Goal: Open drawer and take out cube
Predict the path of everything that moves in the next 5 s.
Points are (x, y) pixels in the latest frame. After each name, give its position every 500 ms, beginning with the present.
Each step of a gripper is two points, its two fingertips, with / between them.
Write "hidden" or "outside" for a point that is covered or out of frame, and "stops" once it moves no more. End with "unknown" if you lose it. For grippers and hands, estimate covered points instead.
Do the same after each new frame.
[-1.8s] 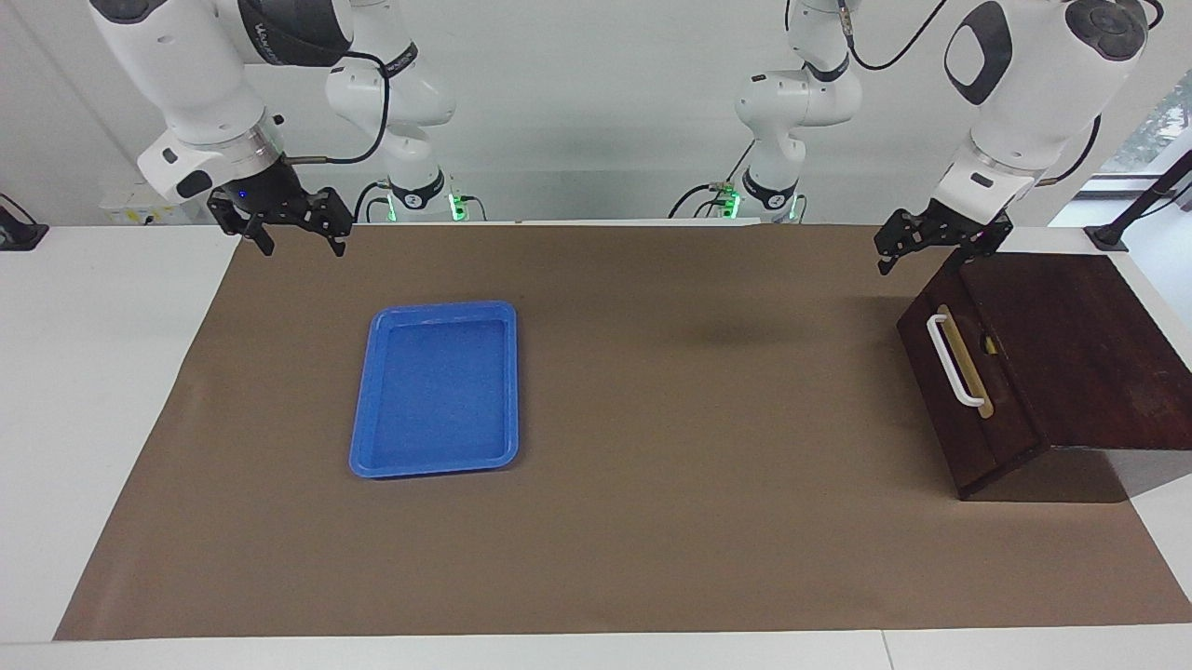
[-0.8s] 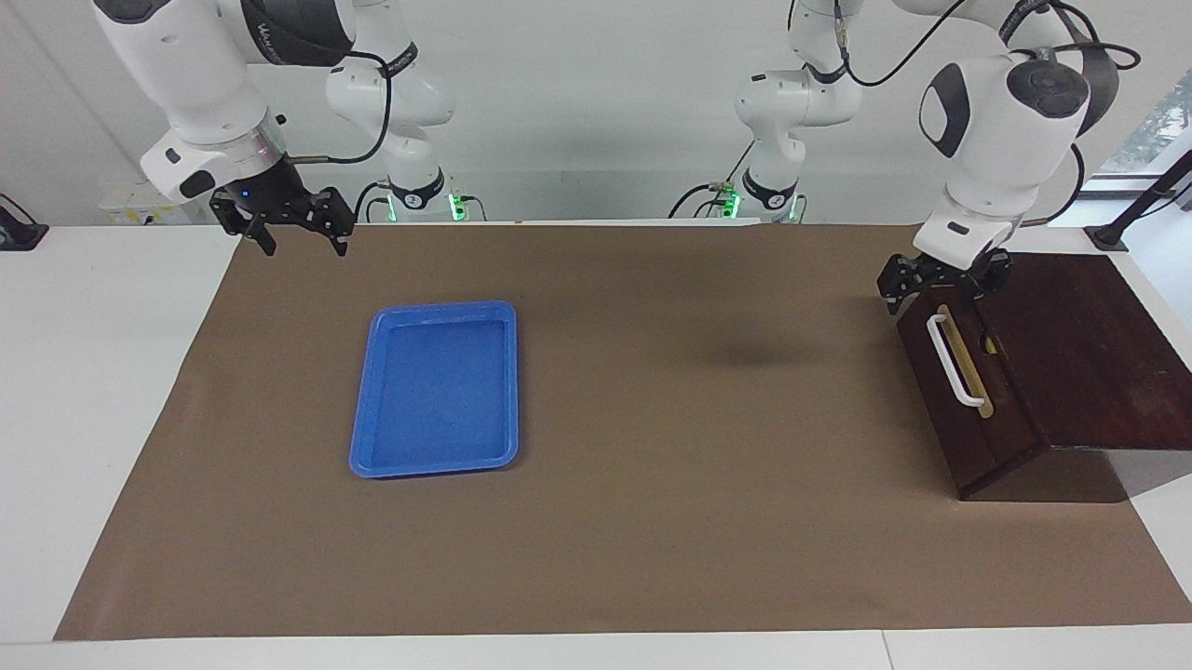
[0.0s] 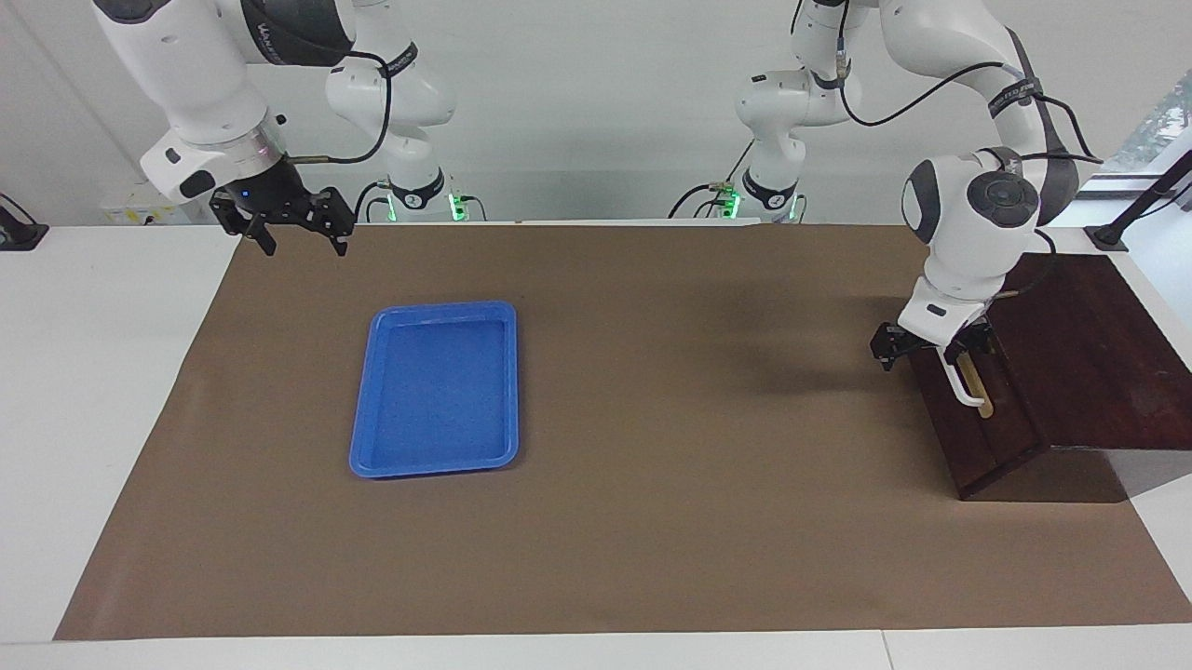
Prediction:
yellow cube: hidden hidden hidden (959, 350) (940, 351) (919, 353) stops
wooden drawer with white handle: (1032, 370) (1032, 370) (1032, 370) (1009, 371) (972, 373) (951, 375) stops
robot's left gripper: (889, 367)/(947, 360) (903, 367)/(962, 359) (894, 369)/(952, 362) (872, 370)/(931, 367) (837, 370)/(896, 370) (805, 368)/(863, 370) (802, 352)/(862, 353) (881, 328)/(938, 317) (941, 335)/(959, 295) (933, 339)/(923, 294) (932, 356)/(914, 310)

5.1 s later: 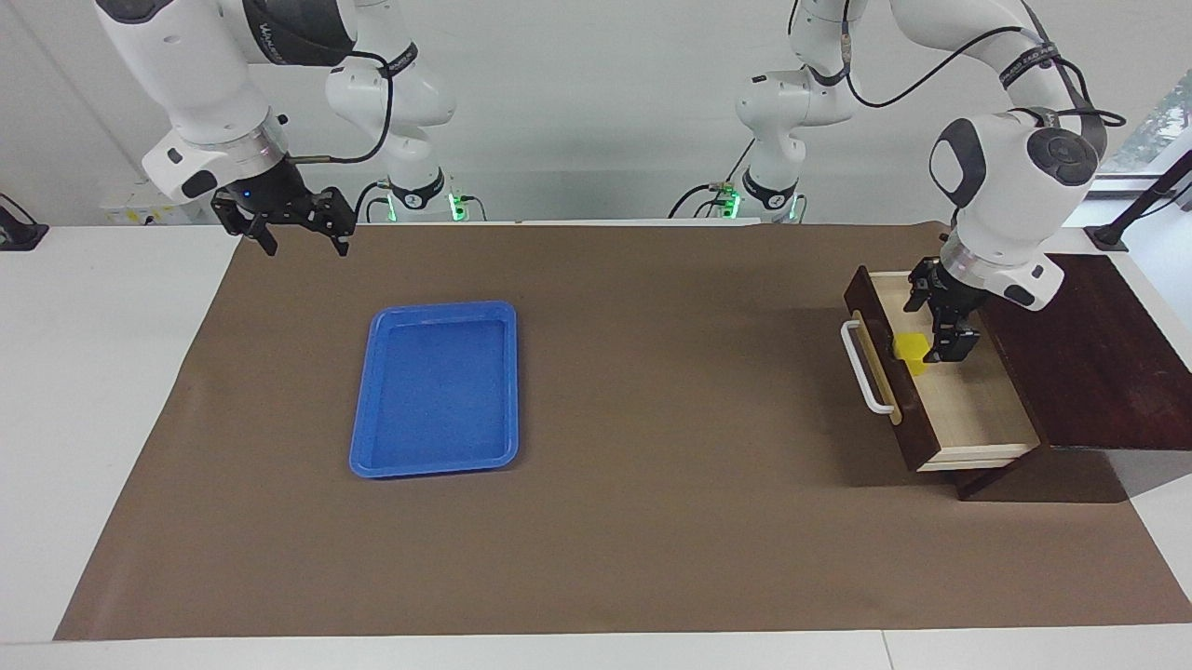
yellow cube: (913, 354) (913, 354) (912, 353) (911, 349) (921, 343) (937, 319) (845, 307) (748, 294) (691, 287) (680, 287) (678, 287)
robot's left gripper: (931, 360)/(912, 313) (922, 369)/(902, 322) (924, 370)/(903, 324) (919, 368)/(902, 330) (933, 357)/(921, 329) (953, 329)/(941, 299) (887, 326)/(877, 296) (758, 305)/(747, 276) (696, 299)/(687, 271) stops
robot's right gripper: (276, 250)/(342, 251) (276, 250)/(342, 250) (276, 250)/(342, 250) (277, 249)/(343, 251) (309, 247)/(370, 255) (359, 246)/(409, 264) (460, 257)/(487, 294) (542, 299)/(551, 347) (612, 322)/(622, 369) (634, 309)/(648, 356) (641, 297)/(654, 344)

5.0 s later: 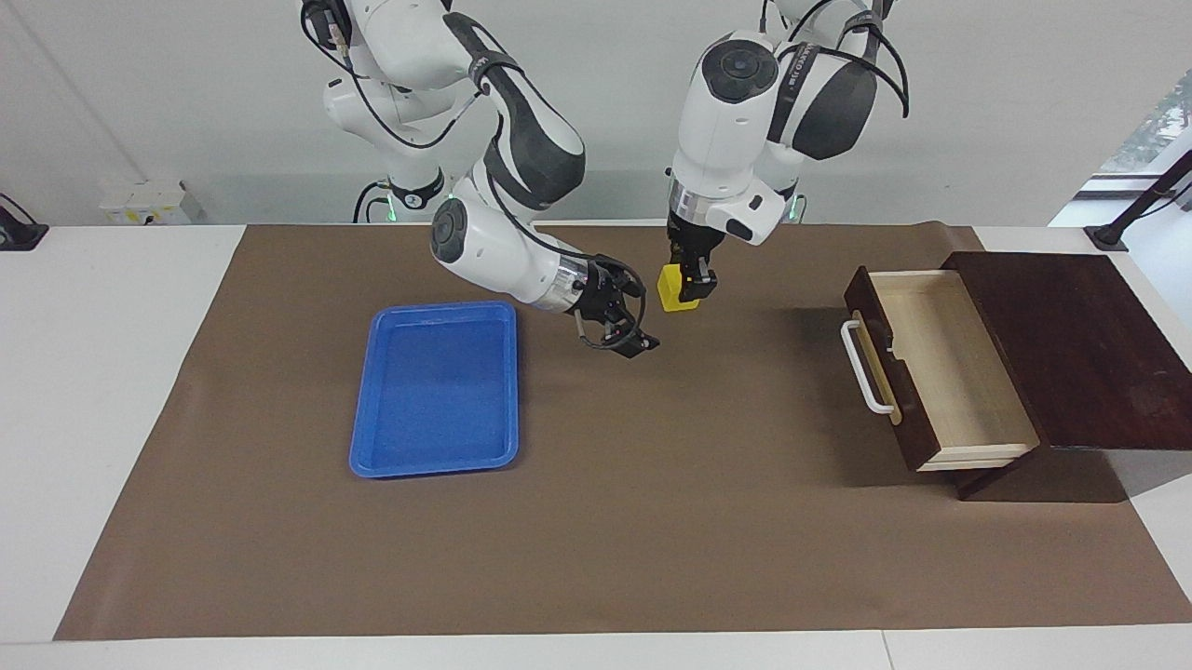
yellow cube: (678, 287) (678, 287) (678, 287) (678, 287) (676, 285) (674, 284) (672, 283) (662, 292) (611, 317) (535, 367) (479, 407)
robot's left gripper: (687, 300)/(678, 272) (686, 300)/(677, 272) (687, 301)/(678, 273) (686, 300)/(677, 272) (684, 298)/(675, 270) (681, 297)/(672, 269) (681, 297)/(672, 269) (700, 304)/(682, 255) (728, 311)/(714, 261) (813, 343)/(803, 295) (860, 371)/(853, 324)
robot's right gripper: (642, 295)/(654, 343) (646, 280)/(657, 329) (664, 260)/(678, 307) (669, 264)/(683, 309) (671, 273)/(681, 308) (670, 280)/(677, 307) (670, 280)/(677, 307) (660, 287)/(666, 315) (608, 313)/(609, 344) (536, 362)/(534, 392) (480, 403)/(479, 433)

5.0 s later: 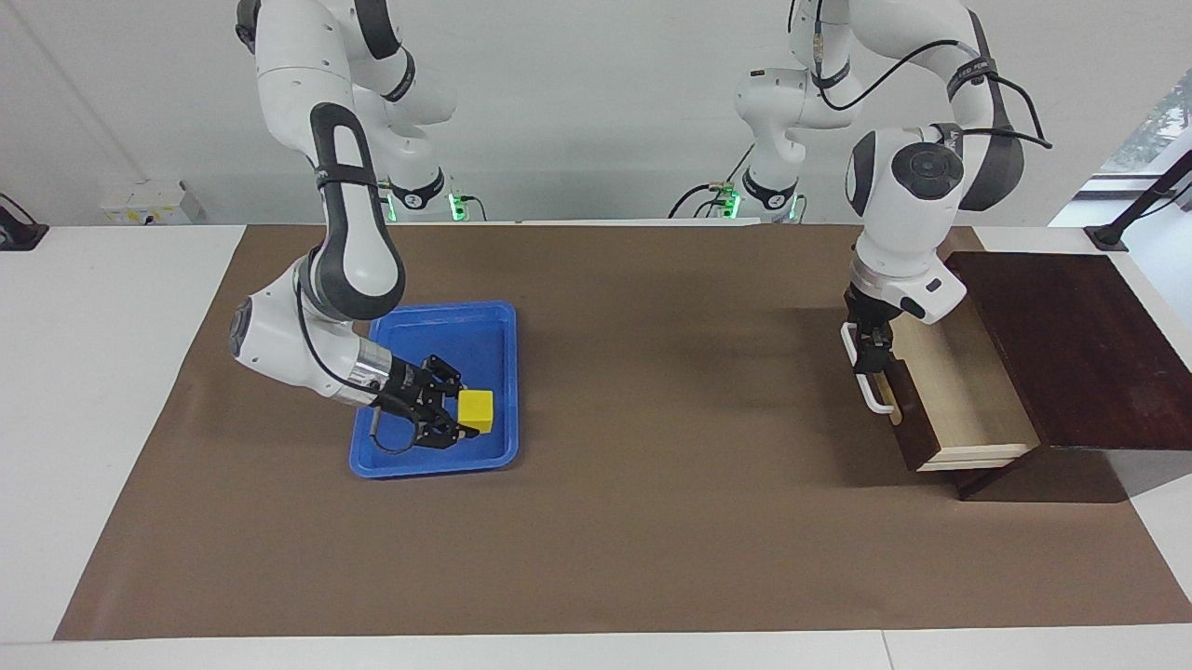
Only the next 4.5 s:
wooden drawer with white handle: (946, 376) (951, 374) (989, 372) (1027, 370) stops
robot's left gripper: (862, 371)/(855, 325) (884, 379)/(877, 333) (934, 381)/(921, 335) (973, 380)/(959, 335) (980, 379)/(965, 334) (979, 376)/(966, 330) (912, 366)/(920, 322) (878, 325)/(922, 301) (899, 289)/(954, 277) (887, 281)/(944, 271)
robot's right gripper: (478, 404)/(477, 434) (484, 399)/(485, 427) (484, 396)/(486, 423) (480, 394)/(483, 420) (478, 389)/(481, 423) (474, 381)/(477, 427) (420, 355)/(433, 397) (345, 316)/(388, 336) (288, 249)/(349, 255) (273, 229)/(337, 230)

